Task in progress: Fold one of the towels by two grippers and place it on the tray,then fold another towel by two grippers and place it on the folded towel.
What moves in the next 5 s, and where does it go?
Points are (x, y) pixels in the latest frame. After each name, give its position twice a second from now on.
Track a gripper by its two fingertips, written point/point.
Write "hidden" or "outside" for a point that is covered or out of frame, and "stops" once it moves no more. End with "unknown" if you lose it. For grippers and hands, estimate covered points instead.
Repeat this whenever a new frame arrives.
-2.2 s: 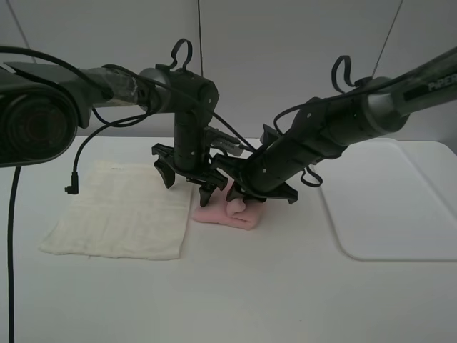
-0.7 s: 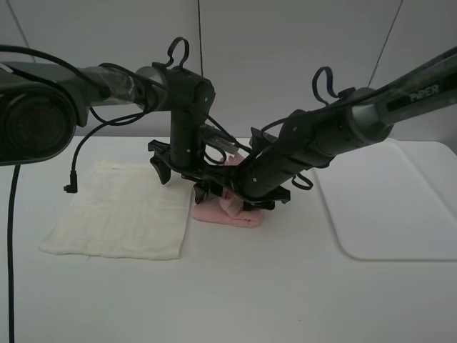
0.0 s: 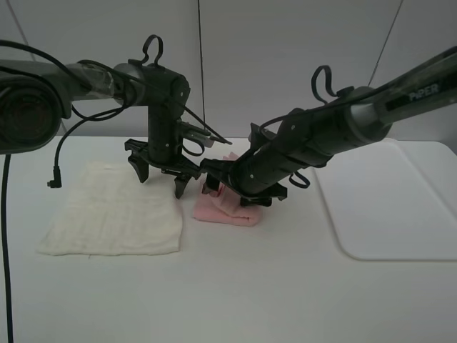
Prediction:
left gripper: (143, 182)/(178, 199) (133, 152)/(172, 164) (125, 118)/(168, 128) (121, 102)/(166, 110) (121, 99)/(166, 107) (121, 99)/(166, 107) (111, 101)/(158, 108) (96, 103)/(147, 110) (88, 94)/(142, 98) stops
right gripper: (206, 192)/(244, 206) (205, 186)/(245, 199) (198, 178)/(239, 189) (190, 174)/(230, 183) (186, 185)/(224, 193) (183, 184)/(221, 193) (202, 178)/(240, 185) (234, 175)/(271, 180) (240, 196)/(275, 199) (230, 197)/(261, 204) (236, 194)/(257, 198)

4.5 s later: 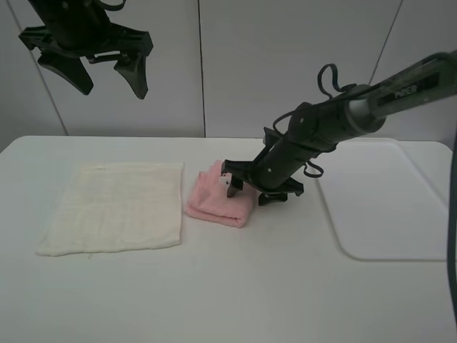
pink towel: (221, 195) (225, 194) (229, 193) (286, 169) (344, 171) (379, 182) (381, 186) stops
left gripper: (87, 95)/(142, 99) (87, 95)/(142, 99) (87, 95)/(142, 99) (87, 95)/(142, 99) (87, 95)/(142, 99) (87, 95)/(142, 99) (87, 95)/(142, 99) (86, 95)/(141, 99) (49, 93)/(104, 97) (13, 92)/(67, 95) (0, 93)/(41, 96)
right gripper: (229, 197)/(261, 204) (237, 194)/(257, 198) (244, 191)/(253, 191) (298, 162)/(307, 161) (356, 166)/(365, 164) (391, 179)/(401, 178) (391, 185)/(414, 185) (377, 174)/(422, 182) (320, 158)/(356, 160) (263, 142)/(290, 139) (193, 149)/(217, 148)

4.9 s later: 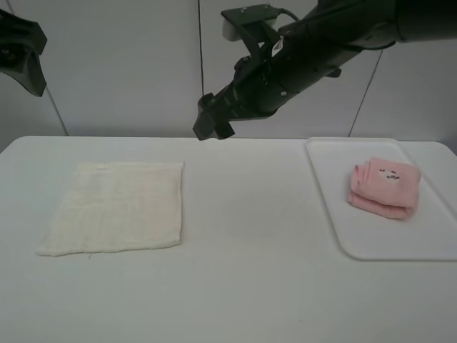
cream towel: (118, 209) (118, 209) (118, 209) (118, 209) (118, 209) (118, 209) (118, 209) (131, 206) (157, 205) (185, 206) (213, 207)
left gripper: (0, 94)/(40, 96) (0, 93)/(43, 96) (0, 90)/(46, 93) (0, 97)/(49, 100) (0, 111)/(53, 114) (0, 110)/(58, 113) (0, 114)/(53, 117) (0, 118)/(49, 121) stops
right gripper: (199, 139)/(224, 138) (173, 180)/(194, 182) (150, 201)/(168, 205) (135, 200)/(153, 204) (126, 202)/(145, 207) (115, 208)/(131, 211) (120, 225)/(135, 227) (142, 224)/(155, 223) (170, 222)/(188, 214) (197, 225)/(222, 210) (223, 229)/(257, 206)

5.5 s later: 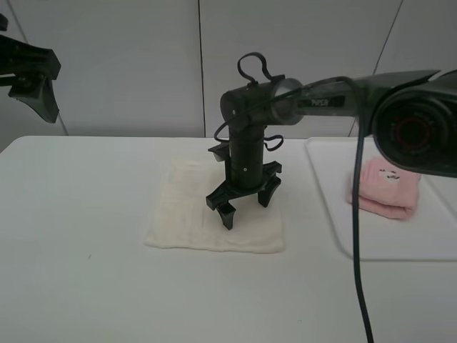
left gripper: (0, 120)/(54, 123) (1, 124)/(65, 127) (36, 140)/(84, 147) (70, 157)/(103, 168) (104, 174)/(121, 189) (105, 174)/(122, 188) (101, 175)/(120, 189) (96, 182)/(116, 193) (111, 206)/(113, 213) (125, 231)/(110, 233) (131, 239)/(110, 240)
right gripper: (229, 229)/(264, 207) (240, 184)/(275, 158) (246, 184)/(281, 163) (251, 183)/(286, 168) (256, 182)/(291, 174) (280, 201)/(314, 192) (296, 214)/(327, 205) (295, 213)/(323, 206) (283, 229)/(308, 222) (271, 245)/(292, 238) (266, 256)/(286, 248)

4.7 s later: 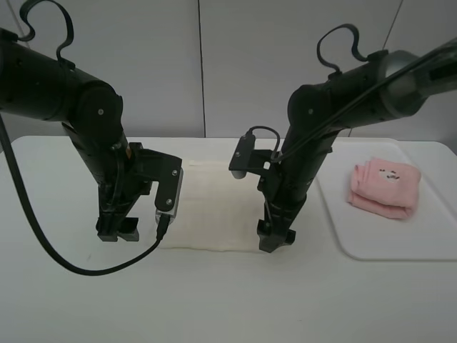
left gripper: (130, 239)/(109, 240) (132, 238)/(111, 239) (135, 238)/(114, 239) (137, 237)/(116, 238) (137, 237)/(116, 238) (137, 237)/(116, 238) (137, 238)/(117, 239) (139, 244)/(119, 245) (141, 251)/(121, 251) (143, 259)/(124, 258) (151, 272)/(132, 271)
right gripper: (267, 251)/(287, 244) (265, 259)/(285, 250) (263, 266)/(282, 257) (261, 274)/(280, 264) (265, 270)/(282, 260) (270, 265)/(284, 256) (274, 261)/(285, 252) (275, 260)/(280, 249) (276, 260)/(275, 246) (277, 259)/(271, 244) (275, 259)/(269, 244)

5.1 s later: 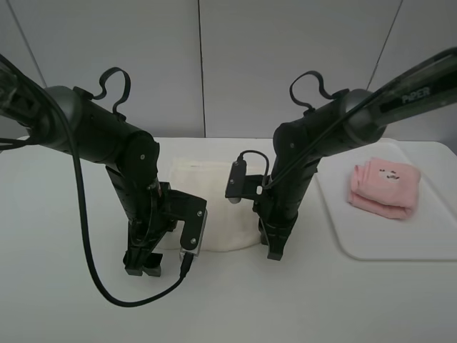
cream towel: (216, 207) (216, 207) (216, 208) (216, 209) (216, 210) (216, 211) (216, 213) (215, 219) (212, 229) (209, 231) (204, 226)
left gripper: (153, 275)/(134, 274) (154, 271)/(134, 274) (155, 263)/(133, 274) (154, 257)/(137, 269) (153, 252)/(142, 263) (151, 249)/(143, 260) (148, 246)/(142, 256) (148, 236)/(145, 242) (149, 235)/(154, 240) (155, 226)/(165, 231) (159, 215)/(171, 220)
right gripper: (274, 259)/(268, 244) (274, 259)/(268, 244) (274, 259)/(268, 244) (276, 260)/(270, 247) (279, 262)/(273, 249) (284, 254)/(277, 243) (290, 240)/(282, 232) (294, 235)/(287, 230) (291, 236)/(285, 231) (280, 231)/(276, 224) (266, 226)/(264, 215)

